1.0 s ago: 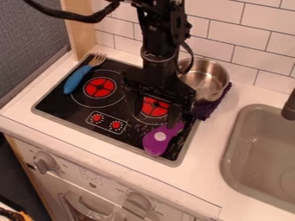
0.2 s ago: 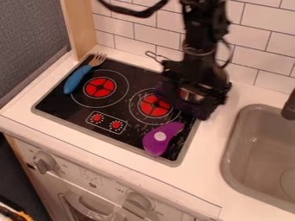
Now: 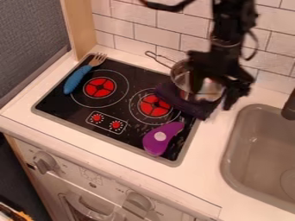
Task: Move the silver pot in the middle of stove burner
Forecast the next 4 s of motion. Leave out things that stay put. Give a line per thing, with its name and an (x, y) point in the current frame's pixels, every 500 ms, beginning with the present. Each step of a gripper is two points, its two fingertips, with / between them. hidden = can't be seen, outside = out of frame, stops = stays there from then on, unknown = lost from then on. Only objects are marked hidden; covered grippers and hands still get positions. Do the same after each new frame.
silver pot with wire handle: (198, 80) (199, 80) (198, 78) (187, 75) (127, 72) (111, 82) (110, 86) (114, 92) (114, 91)
black robot gripper: (194, 94)/(226, 110) (208, 94)/(229, 107) (215, 94)/(222, 102) (209, 89)/(214, 94) (152, 88)/(157, 92) (133, 97)/(138, 102) (130, 99)/(136, 105) (129, 100)/(146, 106) (129, 96)/(156, 108)

